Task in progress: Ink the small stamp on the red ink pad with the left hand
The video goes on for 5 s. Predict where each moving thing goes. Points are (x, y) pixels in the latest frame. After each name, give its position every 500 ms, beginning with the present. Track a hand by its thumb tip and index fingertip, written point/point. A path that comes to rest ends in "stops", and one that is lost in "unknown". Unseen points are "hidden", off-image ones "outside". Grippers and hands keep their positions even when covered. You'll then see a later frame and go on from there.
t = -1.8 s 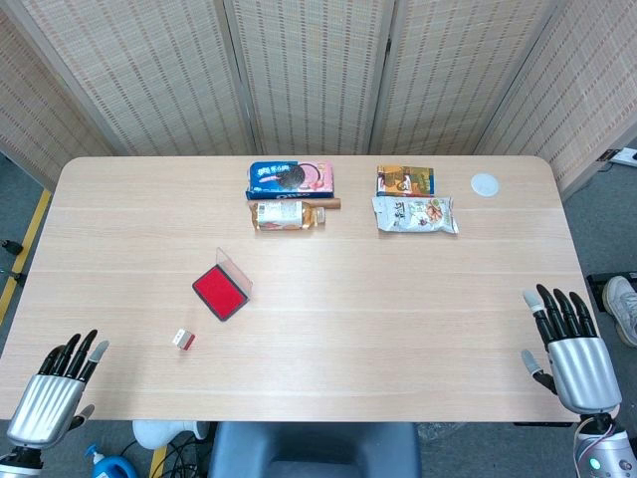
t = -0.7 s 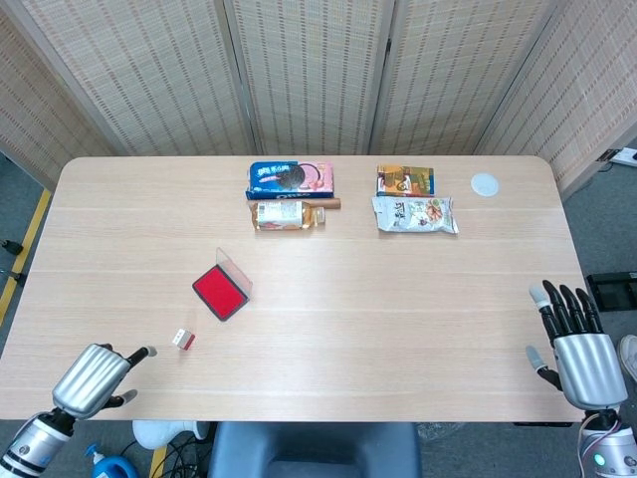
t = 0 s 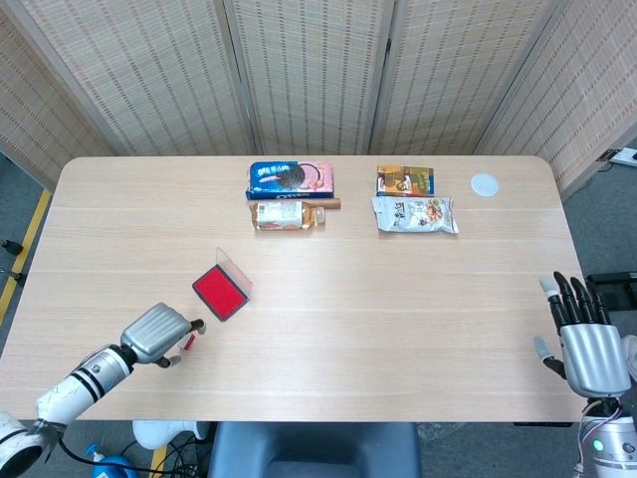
small white and red stamp: (183, 340) (183, 340) (183, 340) (183, 340) (183, 341) (183, 342) (184, 344) (185, 347) (190, 336) (201, 311) (212, 294)
left robot hand: (180, 358)/(202, 332) (174, 346)/(197, 317) (164, 345)/(179, 322) (162, 345)/(176, 321) (166, 349)/(180, 326) (169, 350)/(181, 331) (174, 353)/(188, 332) (176, 354)/(188, 336) (181, 344)/(193, 326) (195, 320)/(206, 302) (209, 302)/(218, 285)
right robot hand: (536, 338)/(542, 278) (538, 339)/(543, 277) (534, 341)/(537, 280) (534, 344)/(535, 284) (535, 348)/(535, 287) (537, 349)/(538, 288) (537, 349)/(538, 289) (537, 350)/(538, 289) (538, 347)/(539, 286) (542, 339)/(545, 277) (547, 331)/(553, 268)

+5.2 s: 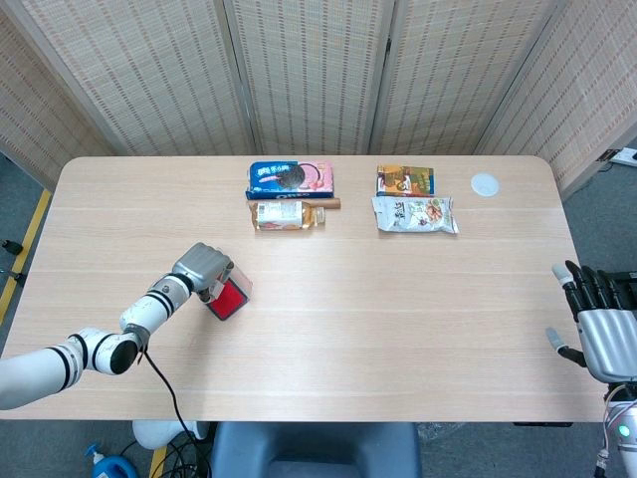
small white and red stamp: (216, 290) (223, 294) (222, 296) (222, 297) (223, 298) (212, 300) (194, 302) (184, 306) (185, 310) (184, 312) (180, 313)
left robot hand: (213, 298)/(222, 282) (219, 301)/(228, 286) (218, 303)/(227, 288) (218, 304)/(227, 289) (219, 305)/(229, 290) (208, 309)/(219, 291) (188, 311)/(198, 292) (177, 314)/(187, 295) (177, 317)/(188, 300) (177, 319)/(189, 300) (174, 319)/(192, 288)

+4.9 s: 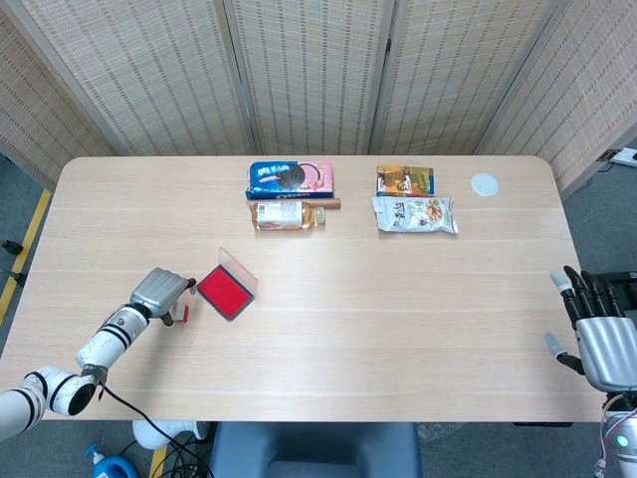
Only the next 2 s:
left robot hand: (175, 320)/(193, 293) (168, 315)/(190, 267) (64, 330)/(55, 257) (55, 346)/(40, 278) (50, 356)/(32, 291)

